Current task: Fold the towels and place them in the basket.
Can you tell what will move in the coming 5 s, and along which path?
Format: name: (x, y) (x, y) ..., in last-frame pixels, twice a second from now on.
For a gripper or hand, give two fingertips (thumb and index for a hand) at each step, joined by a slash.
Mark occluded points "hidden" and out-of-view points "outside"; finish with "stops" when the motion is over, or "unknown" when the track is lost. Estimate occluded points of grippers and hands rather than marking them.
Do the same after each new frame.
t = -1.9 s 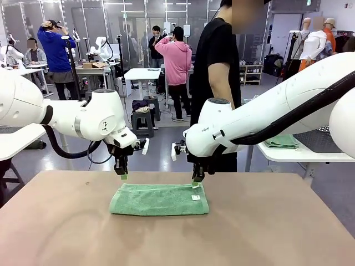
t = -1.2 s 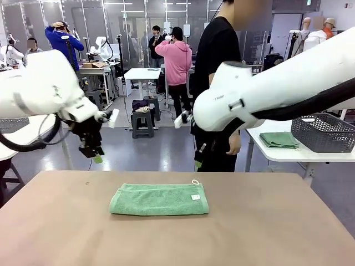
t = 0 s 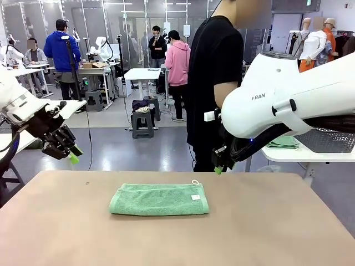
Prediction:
green towel: (159, 200) (159, 200) (159, 200) (159, 200) (159, 200) (159, 200) (159, 200) (160, 200) (168, 200) (192, 201) (188, 198)
gray towel: hidden hidden hidden (252, 103) (250, 107) (247, 111) (250, 111) (267, 99) (283, 91) (272, 120) hidden
hand on the left: outside outside outside (254, 86)/(256, 90) (257, 86)/(258, 89) (259, 85)/(260, 89) (266, 99)/(265, 104) (282, 85)/(284, 90) (289, 79)/(291, 83) (262, 116)/(261, 121) outside
hand on the right: outside outside (248, 72)/(250, 75) (248, 78)/(251, 81) (250, 79)/(252, 82) (252, 80)/(254, 84) (256, 82)/(257, 86) (262, 75)/(264, 77) (270, 66)/(273, 64) outside outside
robot's right gripper: (229, 168)/(218, 171) (229, 168)/(217, 171) (227, 177)/(214, 178) (218, 198)/(205, 197) (217, 197)/(205, 196) (210, 199)/(198, 198) (206, 200)/(198, 199) (201, 199)/(201, 199) (207, 200)/(206, 200) (235, 197)/(233, 197) (220, 175)/(219, 175)

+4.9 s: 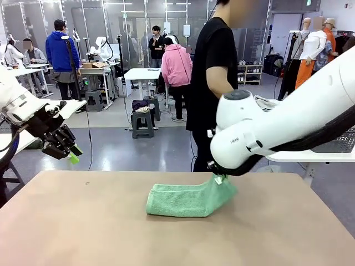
green towel: (190, 198) (180, 197) (176, 198) (172, 198) stops
robot's right gripper: (225, 180)/(224, 180) (195, 173)/(194, 173) (174, 183)/(172, 183) (163, 183)/(161, 183) (165, 184)/(154, 183) (169, 179)/(154, 178) (196, 178)/(180, 177) (204, 180)/(188, 178) (203, 180)/(187, 178) (203, 182)/(187, 180) (201, 197)/(186, 195)

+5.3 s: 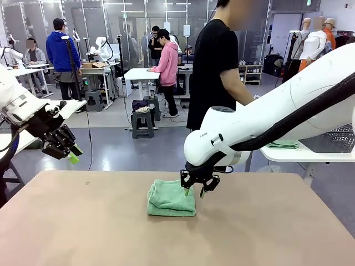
green towel: (171, 198) (171, 198) (171, 198) (171, 198) (172, 199) (172, 199) (193, 201) (242, 197) (270, 190) stops
hand on the left: outside outside outside outside outside outside outside (228, 154)/(219, 153) (240, 150)/(232, 151) (240, 162)/(231, 163) (233, 151)/(225, 153)
robot's right gripper: (201, 196)/(186, 194) (199, 195)/(186, 192) (193, 195)/(183, 192) (189, 195)/(185, 194) (189, 195)/(188, 195) (189, 195)/(188, 195) (203, 195)/(202, 195) (258, 193)/(256, 192) (282, 185)/(280, 185) (289, 186)/(281, 185) (292, 179)/(279, 177)

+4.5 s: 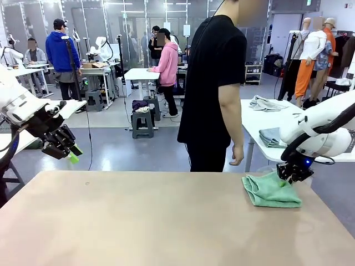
white towel: (270, 104) (270, 104) (270, 104) (270, 100) (265, 89) (224, 106) (183, 133) (163, 151) (162, 162) (155, 159) (155, 228)
hand on the left: (240, 162)/(231, 163) (233, 151)/(225, 153) (225, 141)/(218, 143) (216, 135)/(208, 137) (220, 129)/(214, 132) (207, 115)/(206, 119) (172, 118)/(169, 123) (142, 136)/(139, 140) (134, 131)/(131, 135) (116, 100)/(111, 109) (123, 192)/(116, 200)
hand on the right: outside outside (255, 104)/(258, 102) (259, 100)/(262, 97) (261, 68)/(265, 66) (223, 76)/(227, 76) (190, 104)/(193, 108) (176, 127)/(179, 130) (191, 133)/(194, 136) (208, 105)/(213, 109) (199, 199)/(203, 205)
robot's right gripper: (289, 186)/(281, 185) (292, 179)/(279, 177) (283, 149)/(269, 147) (292, 139)/(275, 137) (295, 141)/(277, 139) stops

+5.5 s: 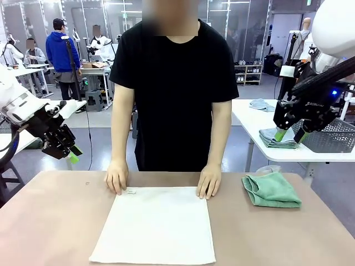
white towel: (156, 223) (157, 216) stops
gray towel: (262, 105) (262, 105) (262, 105) (262, 105) hidden hidden hidden (257, 115) (253, 111) (248, 110) (247, 109)
hand on the left: (125, 188)/(120, 194) (126, 180)/(119, 184) (128, 156)/(124, 162) (137, 162)/(135, 166) (166, 158)/(160, 161) outside outside outside (255, 112)/(253, 118) (256, 104)/(255, 110) (256, 115)/(254, 121)
hand on the right: (197, 194)/(201, 198) (195, 175)/(202, 183) (202, 149)/(206, 154) (206, 144)/(209, 149) outside outside outside (246, 105)/(250, 104) (249, 95)/(253, 93) (249, 90)/(253, 88) (251, 88)/(255, 88)
robot's left gripper: (76, 162)/(80, 154) (75, 162)/(80, 152) (71, 159)/(79, 144) (85, 169)/(95, 151) (90, 184)/(100, 166) (91, 188)/(101, 169) (91, 193)/(100, 173) (88, 233)/(97, 208) (93, 255)/(101, 228) (95, 257)/(103, 230) (95, 258)/(104, 231)
robot's right gripper: (294, 142)/(277, 139) (297, 141)/(275, 138) (281, 135)/(255, 137) (241, 155)/(228, 171) (217, 164)/(218, 187) (216, 164)/(218, 188) (214, 171)/(216, 195) (212, 206)/(212, 234) (207, 226)/(206, 254) (211, 229)/(210, 257) (211, 231)/(211, 258)

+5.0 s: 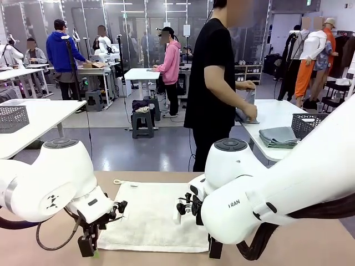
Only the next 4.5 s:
gray towel: (247, 109) (248, 115) (258, 111) (289, 92) (272, 121) (266, 120) (262, 119) stops
hand on the left: (256, 115)/(254, 121) (258, 112)/(254, 119) (281, 97)/(278, 103) (292, 87)/(292, 93) (262, 124)/(258, 130) (258, 120)/(253, 126) (263, 115)/(258, 122) (277, 113)/(272, 119) (283, 114)/(278, 120) (281, 117)/(277, 123)
hand on the right: (251, 88)/(255, 88) (247, 100)/(251, 101) (266, 88)/(270, 88) (267, 78)/(272, 77) outside outside outside outside (254, 105)/(258, 107) outside
robot's left gripper: (95, 258)/(104, 231) (95, 262)/(104, 235) (97, 261)/(106, 235) (96, 261)/(106, 235) (100, 254)/(106, 236) (103, 244)/(103, 243) (103, 244)/(103, 243) (103, 242)/(103, 241) stops
robot's right gripper: (211, 231)/(211, 258) (209, 237)/(209, 264) (207, 236)/(207, 263) (207, 236)/(207, 262) (206, 239)/(207, 258) (206, 246)/(206, 247) (206, 244)/(206, 246) (207, 242)/(207, 244) (208, 237)/(208, 239) (208, 237)/(208, 239)

